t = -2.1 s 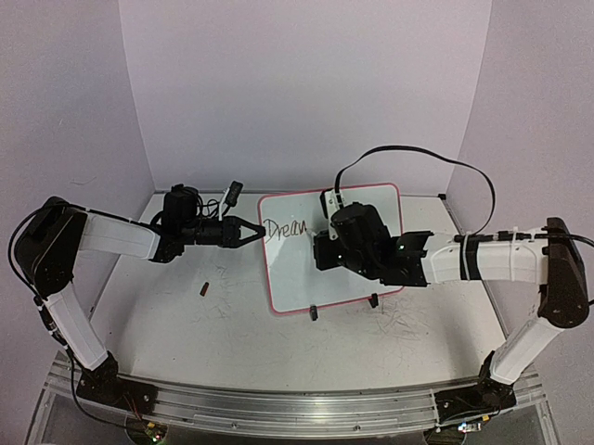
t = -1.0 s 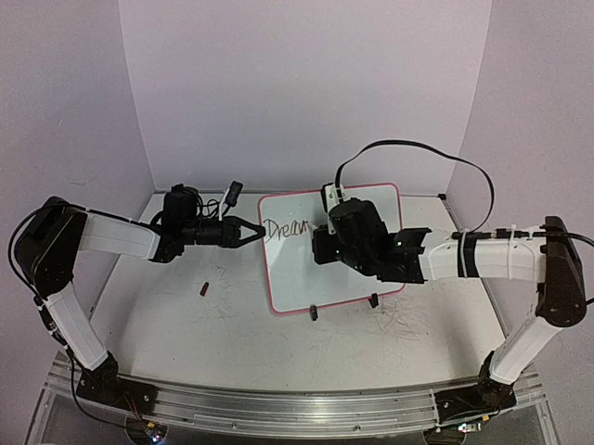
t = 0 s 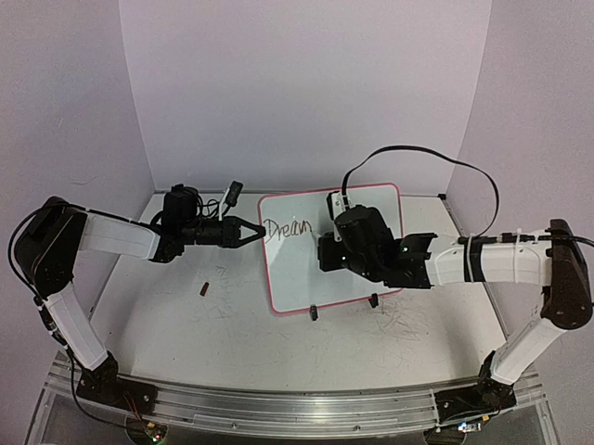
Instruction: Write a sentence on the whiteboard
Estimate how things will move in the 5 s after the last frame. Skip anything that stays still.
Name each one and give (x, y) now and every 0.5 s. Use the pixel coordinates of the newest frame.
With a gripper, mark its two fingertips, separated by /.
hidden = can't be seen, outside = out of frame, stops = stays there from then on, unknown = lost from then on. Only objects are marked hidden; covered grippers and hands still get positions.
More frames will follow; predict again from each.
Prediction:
white marker pen: (325, 239) (341, 223) (356, 220) (351, 223) (346, 228) (347, 232) (335, 230) (328, 228) (327, 226) (327, 225) (327, 230)
right gripper: (322, 235)/(319, 240) (338, 220)/(336, 225) (353, 217)/(351, 222) (348, 221)/(346, 226) (343, 226)/(340, 231) (344, 229)/(342, 234) (332, 227)/(329, 232) (325, 225)/(323, 230) stops

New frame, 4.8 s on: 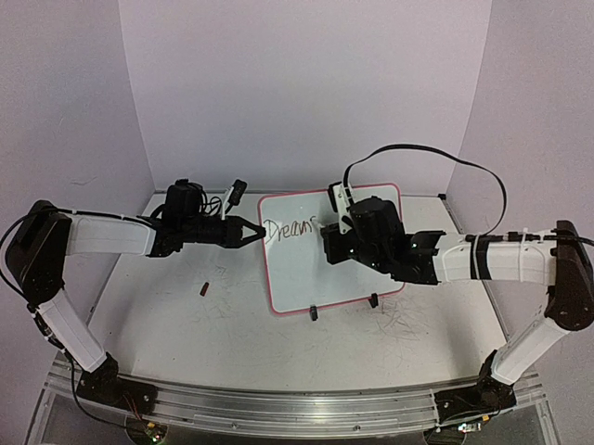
white marker pen: (326, 229) (329, 232) (332, 237) (331, 240) (336, 238) (340, 233) stops
right gripper: (323, 226)/(320, 231) (326, 230)/(324, 235) (329, 234)/(326, 239) (328, 237)/(325, 242) (333, 235)/(330, 240) (337, 230)/(335, 235) stops

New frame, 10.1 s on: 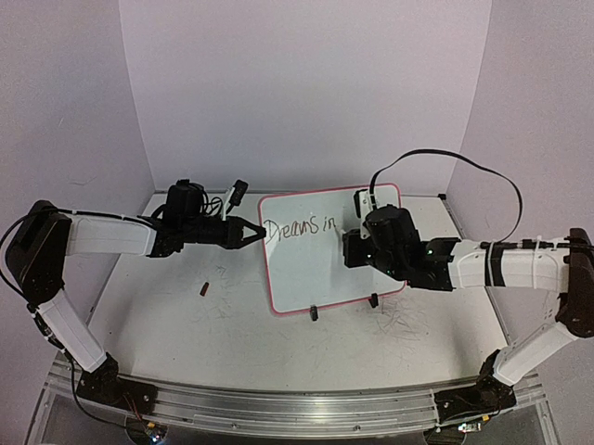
white marker pen: (348, 235) (348, 227) (349, 219) (348, 220) (352, 229) (352, 233) (354, 234) (349, 224) (351, 224) (356, 223) (356, 225)
right gripper: (345, 232)/(343, 237) (346, 224)/(343, 229) (347, 216)/(344, 221) (346, 217)/(343, 222) (350, 226)/(347, 231) (350, 230)/(347, 235) (351, 230)/(348, 235) (347, 221)/(345, 226) (350, 221)/(347, 225) (354, 221)/(351, 225) (355, 222)/(352, 227)

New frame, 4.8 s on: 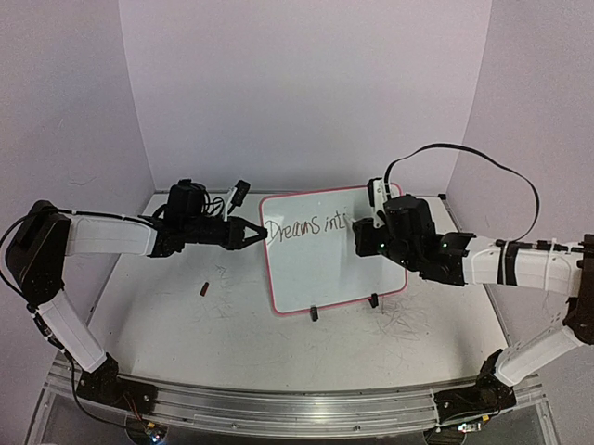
white marker pen: (356, 223) (356, 226) (358, 234) (361, 233) (360, 231) (358, 228) (357, 225) (367, 223) (385, 219) (379, 224) (376, 231)
right gripper: (355, 221)/(352, 225) (355, 223)/(352, 228) (356, 231)/(353, 235) (359, 230)/(356, 235) (358, 228)/(356, 233) (357, 225)/(354, 229) (355, 222)/(352, 227) (365, 220)/(362, 225) (383, 216)/(380, 222) (377, 222)/(374, 228) (373, 229)/(370, 234)

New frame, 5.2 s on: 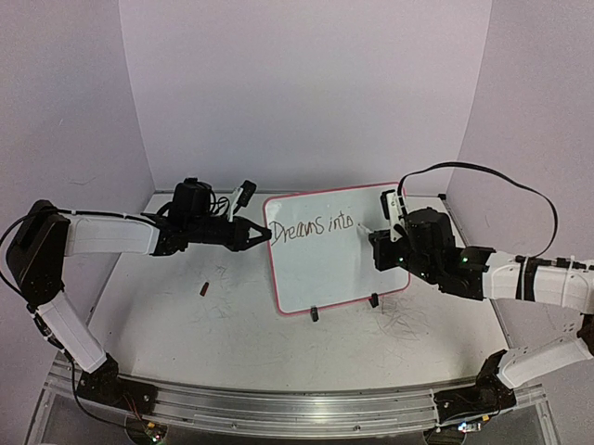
white marker pen: (374, 234) (374, 235) (376, 229) (372, 222) (374, 222) (374, 224) (377, 231) (377, 230) (377, 226) (378, 223) (381, 221)
right gripper: (371, 232)/(368, 237) (371, 232)/(368, 237) (373, 226)/(370, 232) (370, 220)/(367, 225) (371, 219)/(369, 224) (373, 221)/(370, 226) (375, 228)/(372, 234) (375, 228)/(372, 233) (375, 224)/(372, 229) (376, 221)/(373, 226) (380, 218)/(377, 223)

